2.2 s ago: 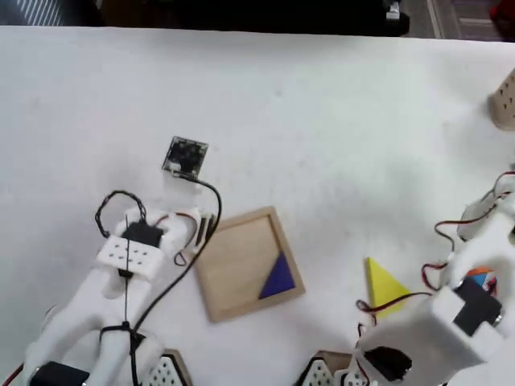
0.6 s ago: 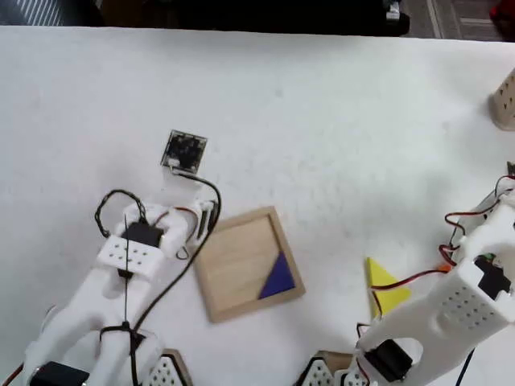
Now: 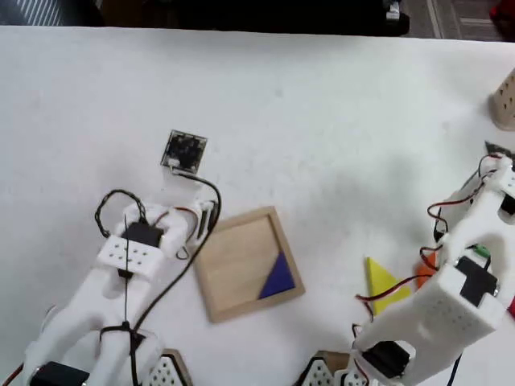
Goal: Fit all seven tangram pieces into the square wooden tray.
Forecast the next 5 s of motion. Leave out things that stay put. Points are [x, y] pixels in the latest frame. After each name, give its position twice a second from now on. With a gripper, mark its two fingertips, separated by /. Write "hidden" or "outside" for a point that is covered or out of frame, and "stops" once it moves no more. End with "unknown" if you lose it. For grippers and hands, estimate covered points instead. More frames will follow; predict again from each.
orange parallelogram: [429, 269] [428, 269] hidden hidden hidden hidden [259, 240] stops
left gripper: [194, 236]/[188, 235] [194, 236]/[188, 235] [194, 236]/[188, 235] [194, 236]/[188, 235] [180, 232]/[174, 231] [167, 227]/[160, 227] [156, 224]/[149, 224] [156, 224]/[149, 224] [177, 232]/[171, 231] [210, 248]/[203, 245] [240, 256]/[234, 252]
right gripper: [437, 250]/[455, 269] [422, 263]/[444, 274] [415, 266]/[443, 275] [419, 265]/[437, 275] [359, 258]/[377, 262] [299, 252]/[316, 249] [250, 246]/[268, 238] [250, 247]/[269, 239] [291, 243]/[315, 239] [349, 240]/[377, 243] [365, 243]/[392, 249]

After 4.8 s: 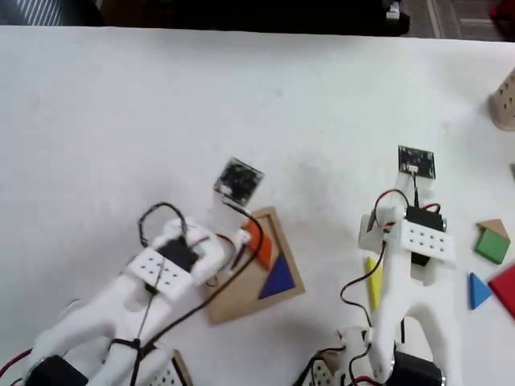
square wooden tray: [245, 264] [245, 264] [245, 264] [245, 264] [245, 264] [245, 264] [249, 263] [259, 261] [270, 260] stops
purple triangle: [278, 279] [278, 279] [278, 279] [278, 279] [278, 279] [278, 279] [282, 280] [290, 282] [298, 284] stops
orange parallelogram: [257, 242] [262, 243] [265, 243] [268, 243] [270, 243] [270, 243] [274, 244] [286, 246] [299, 248] stops
left gripper: [232, 258]/[225, 254] [253, 252]/[246, 248] [254, 253]/[247, 249] [255, 255]/[249, 250] [258, 256]/[251, 252] [242, 261]/[236, 257] [215, 265]/[209, 262] [218, 259]/[212, 256] [221, 253]/[215, 251] [225, 249]/[214, 247] [248, 257]/[216, 259]

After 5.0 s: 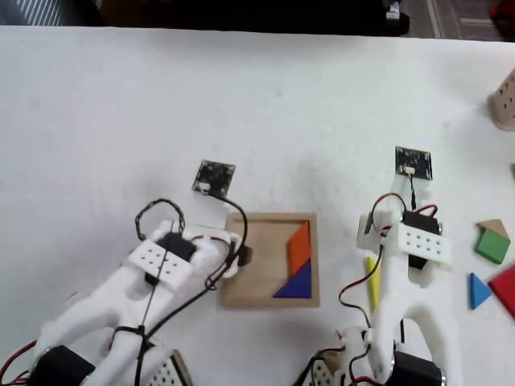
square wooden tray: [270, 260] [270, 260] [273, 256] [275, 251] [270, 237] [259, 224] [254, 224] stops
purple triangle: [298, 284] [298, 284] [296, 282] [296, 278] [291, 264] [283, 250] stops
orange parallelogram: [299, 248] [299, 248] [304, 248] [307, 245] [301, 231] [290, 217] [285, 216] stops
left gripper: [248, 257]/[216, 259] [250, 253]/[220, 256] [265, 228]/[235, 233] [274, 208]/[244, 216] [258, 195]/[231, 206] [229, 194]/[208, 203] [222, 218]/[201, 225] [225, 218]/[196, 224] [215, 207]/[184, 218] [211, 207]/[179, 217] [210, 207]/[179, 217]
right gripper: [363, 243]/[390, 249] [363, 243]/[390, 249] [363, 243]/[390, 249] [363, 243]/[390, 249] [363, 243]/[390, 249] [363, 243]/[390, 249] [363, 243]/[390, 249] [363, 243]/[390, 249] [456, 244]/[477, 261] outside outside

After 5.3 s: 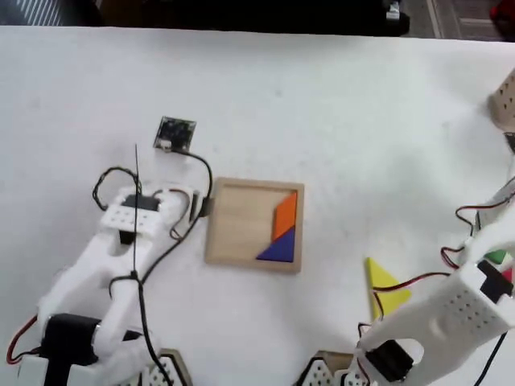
small tan triangle: hidden hidden hidden hidden [501, 252] [506, 261] hidden hidden hidden hidden hidden
green square: [492, 246] [492, 247] [494, 255] [495, 257] [489, 260] hidden hidden [480, 266] stops
right gripper: [478, 225]/[503, 239] [482, 221]/[507, 235] [487, 230]/[510, 240] [490, 234]/[511, 245] [493, 241]/[512, 252] [498, 252]/[513, 265] [501, 263]/[513, 276] [503, 273]/[513, 286] [506, 283]/[513, 296] [505, 286]/[513, 300] [498, 282]/[513, 297]

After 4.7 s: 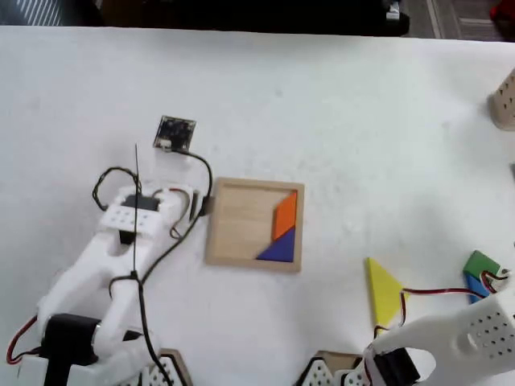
green square: [480, 267] [480, 266] [478, 265] [476, 263] [476, 263] [467, 261] [465, 261] [465, 261] [465, 261] [462, 261] [459, 261]
left gripper: [210, 207]/[179, 217] [210, 207]/[179, 217] [210, 207]/[179, 217] [210, 207]/[179, 217] [210, 207]/[179, 217] [210, 207]/[179, 217] [210, 207]/[179, 217] [210, 207]/[179, 217] [210, 207]/[179, 217] [203, 204]/[171, 215] [190, 198]/[159, 212]
right gripper: [503, 285]/[513, 300] [495, 279]/[512, 294] [490, 275]/[510, 290] [490, 273]/[510, 289] [489, 271]/[510, 287] [482, 263]/[506, 276] [487, 267]/[508, 279] [492, 271]/[510, 284] [494, 272]/[509, 283] [473, 256]/[488, 267] [428, 239]/[445, 247]

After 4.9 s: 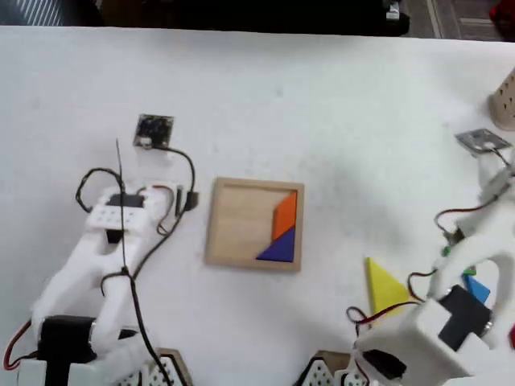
small tan triangle: hidden [343, 239] hidden hidden hidden [232, 226] [232, 226] hidden hidden hidden hidden
left gripper: [196, 200]/[163, 213] [169, 189]/[139, 207] [166, 187]/[136, 207] [163, 185]/[134, 206] [165, 185]/[136, 205] [176, 194]/[152, 207] [190, 214]/[177, 214] [211, 230]/[201, 228] [232, 245]/[225, 241] [238, 257]/[233, 252] [234, 266]/[229, 261]
right gripper: [452, 240]/[468, 250] [330, 238]/[349, 234] [288, 237]/[308, 230] [246, 237]/[267, 225] [239, 230]/[261, 219] [284, 224]/[308, 218] [311, 230]/[338, 226] [315, 228]/[342, 226] [319, 227]/[347, 226] stops

